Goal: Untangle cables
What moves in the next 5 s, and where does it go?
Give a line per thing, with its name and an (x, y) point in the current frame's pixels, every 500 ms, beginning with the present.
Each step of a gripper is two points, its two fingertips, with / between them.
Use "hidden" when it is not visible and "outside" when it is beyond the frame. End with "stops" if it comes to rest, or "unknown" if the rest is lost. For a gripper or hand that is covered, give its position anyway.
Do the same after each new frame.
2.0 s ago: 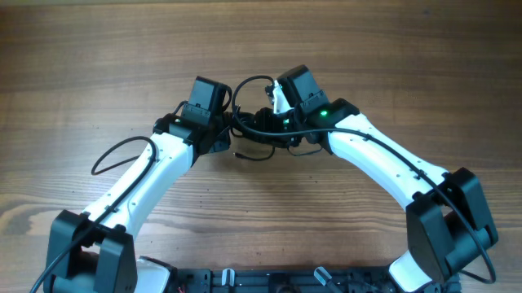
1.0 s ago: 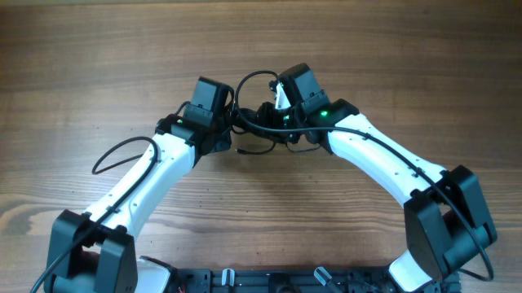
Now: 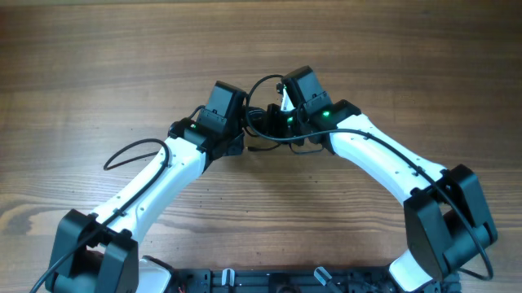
tangled black cable bundle: (262, 125) (263, 114) (265, 103) (269, 97) (263, 97) (263, 101) (267, 104) (270, 103) (273, 102) (278, 99) (283, 96)
robot's left gripper: (237, 128)/(237, 127) (231, 129)/(230, 128) (237, 96)/(238, 95) (265, 72)/(266, 72) (267, 78)/(267, 78) (250, 83)/(251, 83) (266, 84)/(267, 84) (266, 83)/(266, 83) (267, 84)/(267, 84) (264, 86)/(265, 85) (266, 96)/(267, 96)
robot's right gripper: (257, 130)/(258, 131) (292, 138)/(293, 138) (311, 121)/(311, 121) (311, 116)/(312, 116) (308, 99)/(322, 100) (315, 81)/(325, 77) (281, 84)/(291, 89) (272, 90)/(281, 94) (274, 85)/(278, 88) (267, 83)/(270, 85) (279, 88)/(280, 88)

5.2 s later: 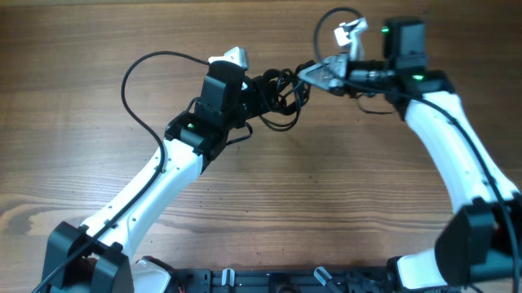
tangled black cable bundle: (285, 95) (266, 100) (272, 97) (283, 95) (277, 98) (271, 100) (274, 101) (251, 114) (289, 117) (308, 116) (303, 113)
robot's left gripper: (270, 87)/(271, 87) (238, 100)/(238, 100) (269, 79)/(269, 79) (277, 81)/(277, 81) (277, 82)/(278, 82) (274, 86)/(275, 86) (264, 94)/(265, 94) (246, 106)/(246, 106) (289, 101)/(289, 101) (307, 108)/(307, 108) (295, 103)/(295, 103)
robot's right gripper: (304, 74)/(305, 74) (400, 62)/(400, 63) (311, 73)/(324, 78) (287, 72)/(298, 78) (274, 76)/(282, 80) (275, 82)/(276, 83) (291, 82)/(292, 83) (371, 57)/(372, 58) (365, 71)/(366, 72) (360, 77)/(362, 79) (311, 94)/(313, 87)

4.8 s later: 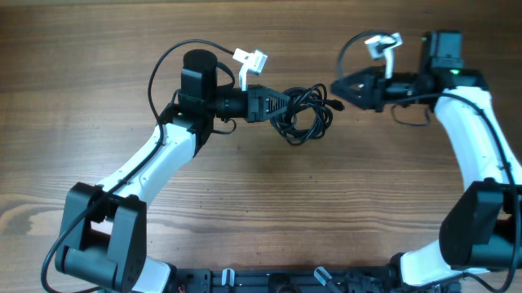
tangled black cable bundle: (303, 113) (303, 112) (316, 100) (316, 108) (309, 109) (311, 107) (309, 106) (311, 97) (308, 88) (316, 96) (324, 104)
robot's left gripper: (295, 102)/(295, 102) (294, 101)/(294, 101) (266, 102)/(273, 100) (273, 103)/(280, 101) (288, 103)/(301, 96) (300, 114)/(314, 108) (297, 115)/(305, 112) (295, 114)/(299, 112) (281, 120)/(282, 120) (266, 99)/(281, 98) (296, 105)/(311, 108)
robot's right gripper: (330, 89)/(332, 85) (312, 83)/(312, 83) (329, 80)/(329, 80) (316, 89)/(316, 90) (315, 89)/(316, 89) (314, 89)/(314, 90) (309, 92)/(310, 92) (325, 81)/(325, 81) (346, 65)/(346, 65) (329, 81)/(330, 81) (330, 83)/(330, 83)

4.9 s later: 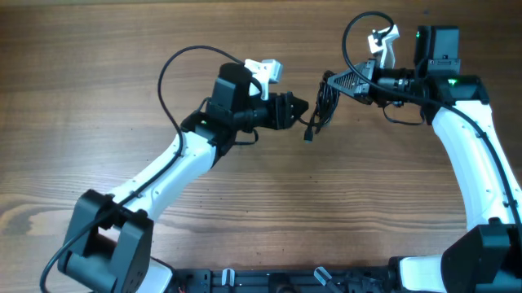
tangled black cable bundle: (324, 104) (324, 104) (325, 104) (326, 105) (328, 104) (328, 99) (331, 100) (331, 99) (320, 94) (323, 100) (340, 109)
robot's left gripper: (292, 103)/(307, 105) (301, 116)/(317, 118) (298, 114)/(316, 116) (304, 118)/(322, 121) (303, 116)/(322, 118) (299, 107)/(320, 106) (301, 108)/(321, 107) (306, 104)/(324, 103) (299, 99)/(317, 97) (270, 111)/(270, 111) (260, 108)/(260, 108)
robot's right gripper: (330, 82)/(330, 82) (330, 83)/(330, 83) (330, 83)/(330, 83) (330, 83)/(330, 83) (330, 83)/(330, 83) (330, 84)/(331, 84) (330, 84)/(331, 84) (329, 86)/(329, 87) (309, 95)/(309, 95) (311, 94)/(311, 94) (353, 86)/(353, 86)

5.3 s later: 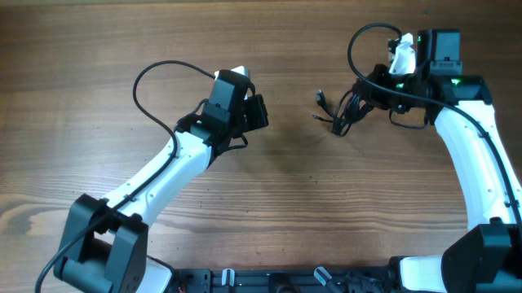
tangled black cable bundle: (346, 109) (300, 125) (296, 124) (292, 124) (288, 124) (287, 124) (287, 124) (286, 125) (287, 126) (289, 123) (293, 116)
robot's left gripper: (263, 108)/(263, 108) (249, 93)/(249, 93) (246, 100)/(250, 99) (261, 93)/(276, 91) (275, 112)/(289, 110) (269, 120)/(281, 117) (271, 119)/(279, 117) (271, 120)/(279, 117) (276, 121)/(279, 120) (287, 100)/(287, 100) (294, 93)/(294, 93)
robot's right gripper: (354, 88)/(354, 88) (307, 102)/(308, 102) (300, 99)/(308, 101) (310, 88)/(328, 93) (328, 87)/(349, 94) (328, 88)/(349, 95) (328, 88)/(350, 95) (328, 88)/(350, 95) (328, 88)/(350, 95) (314, 85)/(333, 89) (310, 83)/(326, 84)

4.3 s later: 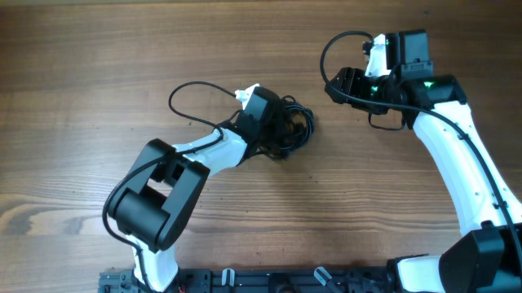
tangled black cable bundle: (288, 127) (291, 119) (295, 112) (309, 104) (322, 103) (308, 114) (321, 122) (332, 128) (340, 129) (338, 128) (335, 127)
robot's left gripper: (278, 120)/(278, 120) (287, 89)/(287, 89) (297, 90)/(297, 90) (278, 89)/(278, 89) (258, 97)/(259, 96) (247, 101)/(253, 98) (252, 103)/(266, 98) (256, 104)/(271, 99) (261, 105)/(276, 101) (264, 108)/(279, 104) (264, 108)/(279, 104)
robot's right gripper: (327, 88)/(348, 95) (310, 83)/(326, 85) (312, 89)/(324, 89) (325, 97)/(327, 97) (341, 95)/(343, 95) (317, 104)/(325, 104) (311, 91)/(325, 92) (316, 86)/(330, 90) (348, 94)/(354, 97) (337, 109)/(341, 112) (332, 106)/(336, 108)

